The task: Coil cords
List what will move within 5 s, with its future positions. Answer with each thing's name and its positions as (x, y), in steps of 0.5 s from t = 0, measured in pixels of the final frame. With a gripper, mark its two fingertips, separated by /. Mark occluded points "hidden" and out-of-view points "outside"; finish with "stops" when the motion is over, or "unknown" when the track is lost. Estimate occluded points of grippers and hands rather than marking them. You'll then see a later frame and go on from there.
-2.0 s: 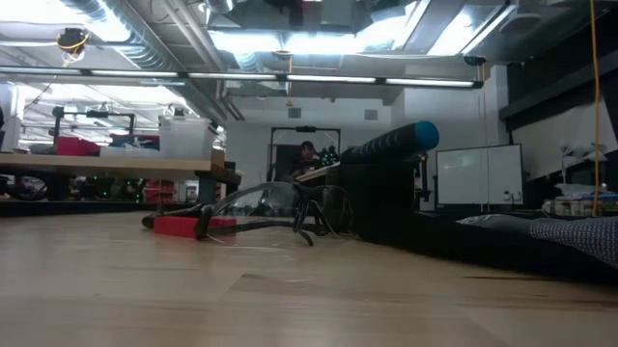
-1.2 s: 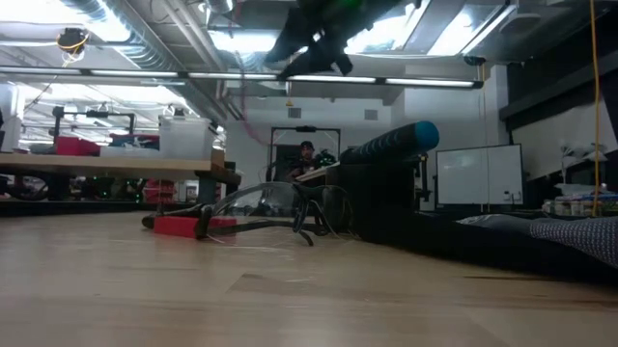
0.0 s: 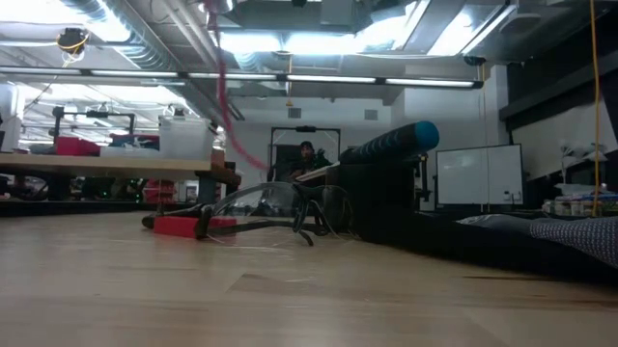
black wire spool: hidden hidden hidden hidden hidden hidden (247, 3) hidden (247, 1) (251, 2) (251, 26)
red cord: (222, 87) (228, 89) (237, 89) (246, 89) (248, 85) (246, 67) (247, 57) (244, 52) (227, 50) (211, 49) (225, 51)
robot's left gripper: outside outside outside outside outside outside (239, 5)/outside (252, 34)/(256, 29) (239, 44)/(239, 44) (218, 61)/(218, 61) (223, 31)/(223, 31)
robot's right gripper: outside outside outside outside outside outside outside outside outside outside (271, 20)/(271, 20)

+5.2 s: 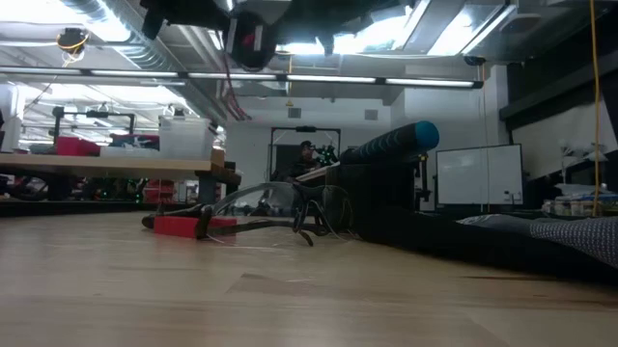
black wire spool: (250, 41) (247, 35) (244, 29) (240, 24) (234, 13) (237, 5) (245, 0) hidden (253, 2) (266, 27) (276, 58)
red cord: (237, 52) (239, 42) (242, 33) (250, 34) (250, 37) (241, 28) (232, 14) (243, 37) (248, 42) (254, 53) (258, 66)
robot's left gripper: (227, 23)/(227, 23) (230, 20)/(231, 20) outside (264, 6)/(264, 6) (260, 22)/(260, 22) (252, 39)/(252, 39) (248, 47)/(251, 43) (239, 62)/(244, 55) (232, 71)/(233, 70) (219, 85)/(220, 85) (222, 78)/(222, 77)
robot's right gripper: (266, 40)/(266, 40) (269, 50)/(269, 50) (263, 30)/(263, 30) (255, 26)/(255, 26) (249, 5)/(249, 6) (260, 4)/(260, 4) outside outside outside (274, 18)/(274, 18) (293, 56)/(293, 56)

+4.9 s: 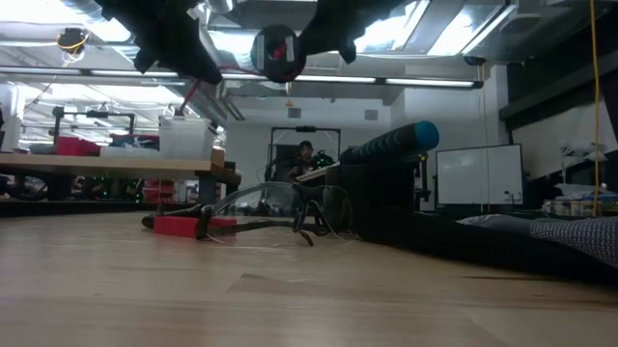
black wire spool: (278, 53) (268, 78) (245, 78) (236, 58) (231, 40) (229, 24) (240, 20) (255, 19) (263, 19) stops
red cord: (259, 63) (256, 77) (239, 78) (234, 59) (232, 42) (230, 29) (243, 27) (259, 28) (267, 29) stops
robot's left gripper: (219, 80)/(220, 80) (244, 51)/(244, 51) (248, 46)/(248, 46) (250, 41)/(251, 39) (250, 44)/(253, 37) (246, 47)/(247, 46) (230, 61)/(230, 61) (220, 69)/(223, 63) (223, 91)/(228, 83) (246, 70)/(253, 57) (251, 73)/(258, 61)
robot's right gripper: (292, 52)/(292, 52) (285, 80)/(285, 80) (264, 85)/(264, 85) (254, 66)/(254, 66) (245, 43)/(245, 43) (246, 38)/(246, 38) (261, 12)/(262, 13) (274, 16)/(274, 16) (277, 24)/(277, 24) (278, 26)/(278, 26) (274, 18)/(275, 19)

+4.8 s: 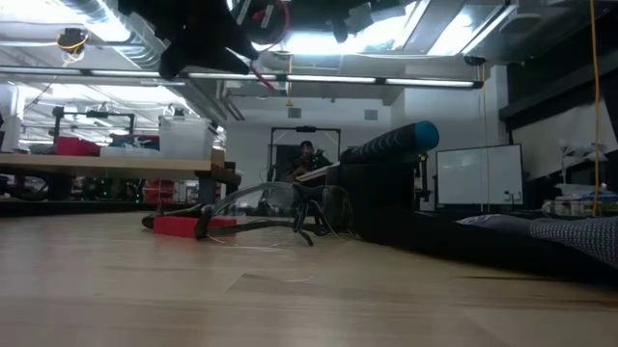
black wire spool: (263, 18) (261, 15) (255, 10) (274, 46) (259, 53) (244, 60) (232, 54) (230, 31) (237, 28) (242, 26) (247, 17)
red cord: (265, 29) (264, 26) (256, 27) (265, 57) (255, 60) (245, 64) (234, 56) (230, 31) (237, 28) (242, 26) (247, 17)
robot's left gripper: (249, 70)/(257, 58) (252, 71)/(255, 66) (229, 98)/(229, 98) (217, 93)/(217, 93) (241, 72)/(241, 72) (251, 63)/(251, 63) (256, 66)/(256, 66) (252, 62)/(252, 62) (245, 68)/(245, 67) (242, 63)/(242, 63) (237, 62)/(237, 61)
robot's right gripper: (277, 23)/(277, 24) (274, 18)/(274, 18) (272, 13)/(272, 13) (290, 47)/(290, 47) (287, 99)/(287, 99) (261, 85)/(261, 85) (248, 58)/(248, 58) (251, 37)/(251, 37) (256, 30)/(256, 30) (260, 29)/(260, 29) (266, 21)/(266, 21)

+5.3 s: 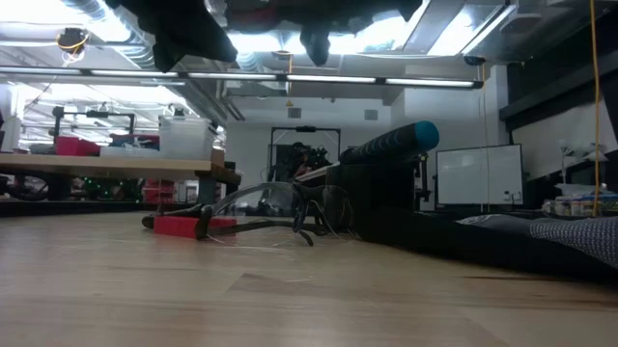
black wire spool: (251, 12) (255, 4) (259, 3) (263, 0) (262, 0) (260, 0) (248, 0) (221, 0) (195, 3) (163, 9) (141, 43)
red cord: (251, 12) (255, 4) (259, 3) (263, 0) (262, 0) (260, 0) (248, 0) (221, 0) (196, 4) (165, 10) (143, 46)
robot's left gripper: (236, 62)/(237, 59) (241, 50)/(243, 37) (243, 33)/(244, 18) (254, 6)/(254, 4) (254, 10)/(254, 10) (256, 9)/(256, 9) (255, 10)/(255, 10) outside (192, 19)/(192, 19) (155, 20)/(155, 20) (134, 69)/(134, 68)
robot's right gripper: (270, 8)/(270, 8) (271, 1)/(271, 1) (271, 3)/(271, 3) outside outside outside/(262, 3) outside/(263, 15) outside/(266, 27) (276, 18)/(275, 45) outside outside

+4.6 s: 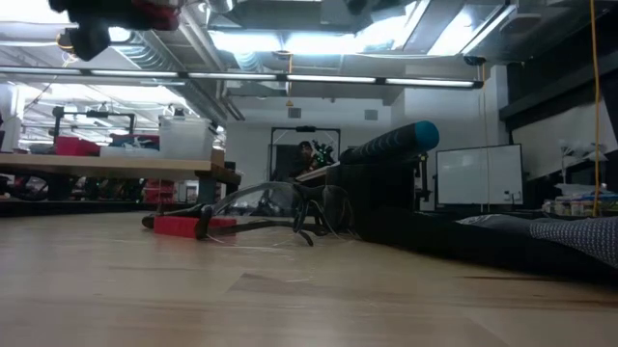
black wire spool: (156, 10) (137, 51) (147, 58) (156, 77) (159, 138) (150, 169) (132, 193) (131, 201) (131, 209) stops
red cord: (158, 12) (139, 54) (148, 59) (156, 77) (159, 139) (150, 170) (132, 194) (131, 202) (131, 210) stops
robot's left gripper: (150, 26)/(150, 26) (135, 73)/(135, 73) (154, 70)/(154, 70) (157, 92)/(157, 92) (152, 157)/(152, 157) (141, 179)/(141, 179) (116, 204)/(116, 204) (107, 216)/(121, 202) (10, 216)/(39, 195) (80, 14)/outside (147, 5)/outside

